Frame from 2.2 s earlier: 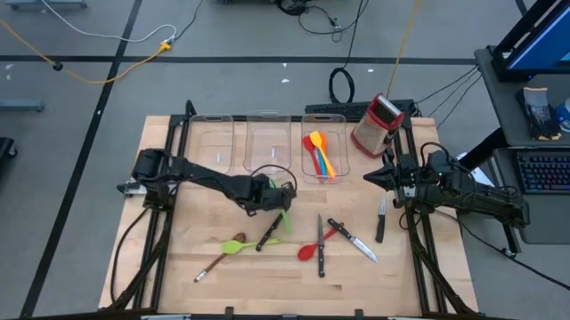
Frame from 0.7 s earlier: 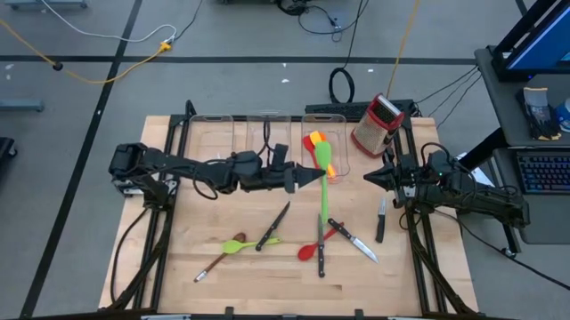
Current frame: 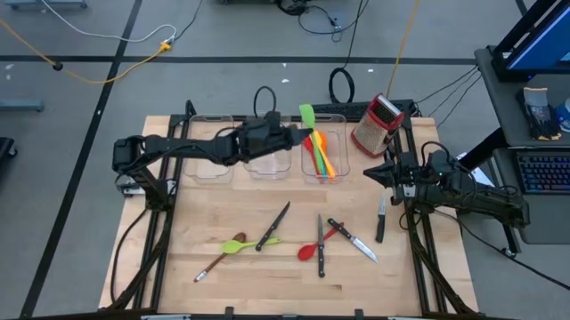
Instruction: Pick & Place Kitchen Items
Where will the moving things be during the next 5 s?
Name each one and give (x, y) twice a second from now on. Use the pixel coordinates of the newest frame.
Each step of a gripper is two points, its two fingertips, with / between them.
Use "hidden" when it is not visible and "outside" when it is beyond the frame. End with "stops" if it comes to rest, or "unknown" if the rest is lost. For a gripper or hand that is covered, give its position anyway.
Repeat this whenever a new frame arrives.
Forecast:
green silicone spatula: (313, 138) (312, 132) (313, 131) (316, 137) (318, 142) (319, 140) (319, 138) (321, 136) (326, 138) (326, 132) (321, 140)
robot's left gripper: (312, 129)/(312, 129) (308, 120)/(308, 120) (313, 124)/(313, 124) (317, 133)/(317, 133) (319, 138)/(319, 138) (319, 138)/(319, 138) (318, 139)/(318, 139) (316, 137)/(319, 142) (305, 136)/(312, 145) (304, 130)/(311, 140) (294, 121)/(300, 132)
robot's right gripper: (363, 172)/(363, 172) (360, 161)/(360, 160) (341, 159)/(342, 153) (325, 157)/(326, 147) (316, 160)/(316, 152) (312, 162)/(312, 157) (312, 161)/(312, 160) (315, 151)/(315, 150) (322, 151)/(322, 150) (323, 143)/(324, 143) (322, 151)/(322, 151)

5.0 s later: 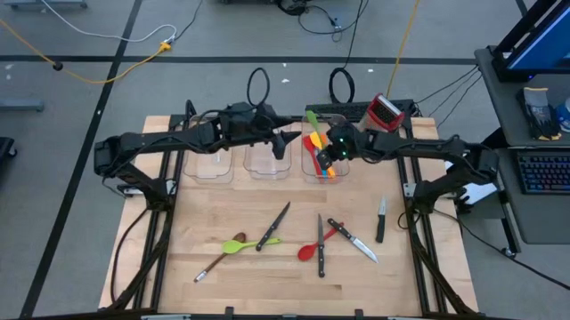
green silicone spatula: (321, 140) (320, 145) (321, 149) (321, 152) stops
robot's left gripper: (294, 121)/(300, 132) (293, 120)/(300, 131) (292, 118)/(299, 130) (291, 117)/(298, 129) (292, 121)/(298, 134) (294, 131)/(299, 144) (293, 144)/(298, 157) (295, 159)/(300, 171) (290, 173)/(297, 183) (291, 191)/(300, 199) (284, 210)/(294, 216)
robot's right gripper: (322, 151)/(322, 151) (322, 159)/(323, 158) (327, 159)/(328, 159) (327, 161)/(329, 160) (325, 159)/(329, 157) (324, 148)/(327, 146) (336, 138)/(336, 137) (348, 142)/(348, 142) (357, 153)/(357, 153) (364, 161)/(364, 161) (370, 161)/(370, 161)

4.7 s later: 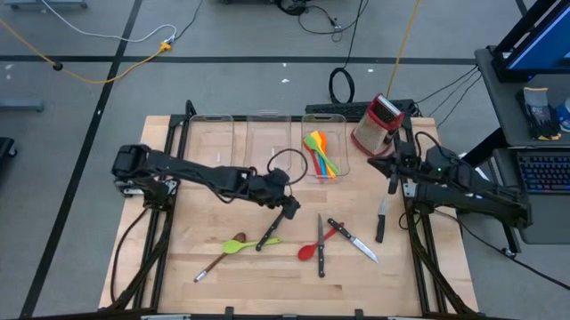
knife with riveted black handle: (273, 227) (273, 227) (273, 227) (273, 227) (273, 227) (273, 224) (273, 220) (292, 212) (315, 210) (314, 210) (303, 205)
robot's left gripper: (290, 199)/(300, 206) (278, 218)/(289, 224) (266, 225)/(278, 229) (265, 229)/(278, 234) (264, 232)/(276, 236) (265, 231)/(271, 233) (268, 227)/(271, 228) (287, 222)/(289, 224) (319, 220)/(320, 222) (321, 220)/(320, 223) (313, 215)/(314, 217)

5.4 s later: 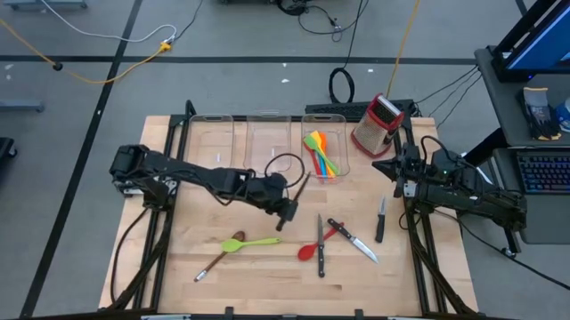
knife with riveted black handle: (294, 202) (255, 163) (220, 140) (207, 142) (207, 142) (210, 145) (214, 149) (215, 152) (216, 154) stops
robot's left gripper: (292, 209)/(295, 210) (256, 169)/(259, 170) (215, 148)/(219, 148) (203, 152)/(206, 152) (208, 154)/(211, 153) (208, 155)/(211, 153) (213, 159)/(216, 158) (211, 162)/(216, 160) (208, 163)/(219, 160) (214, 151)/(225, 147) (225, 152)/(235, 150)

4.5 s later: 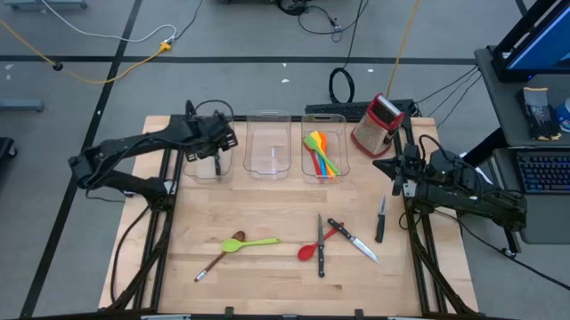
robot's left gripper: (214, 151)/(225, 147) (225, 152)/(235, 150) (255, 157)/(261, 162) (258, 171)/(262, 178) (258, 182)/(258, 194) (235, 184)/(233, 195) (226, 183)/(223, 194) (226, 183)/(223, 195) (225, 190)/(221, 201) stops
robot's right gripper: (373, 163)/(373, 163) (373, 163)/(373, 163) (372, 167)/(372, 167) (371, 168)/(371, 168) (369, 168)/(369, 168) (361, 175)/(361, 175) (367, 194)/(367, 194) (378, 214)/(379, 214) (383, 221)/(391, 220) (380, 225)/(394, 225) (375, 227)/(389, 229)

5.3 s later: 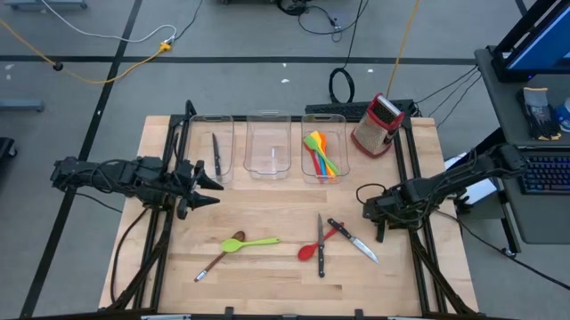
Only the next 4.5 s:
paring knife with plain black handle: (381, 220) (382, 220) (379, 220) (362, 213) (335, 204) (326, 189) (325, 185) (325, 181) stops
robot's left gripper: (225, 190)/(221, 201) (225, 189)/(221, 201) (225, 189)/(221, 201) (225, 189)/(222, 200) (225, 186)/(221, 197) (236, 179)/(234, 187) (265, 182)/(263, 187) (294, 187)/(293, 192) (311, 188)/(314, 193) (323, 190)/(326, 194)
robot's right gripper: (379, 226)/(392, 229) (381, 226)/(389, 228) (378, 225)/(382, 226) (361, 224)/(365, 225) (330, 213)/(332, 214) (322, 197)/(323, 197) (323, 192)/(321, 192) (324, 187)/(322, 187) stops

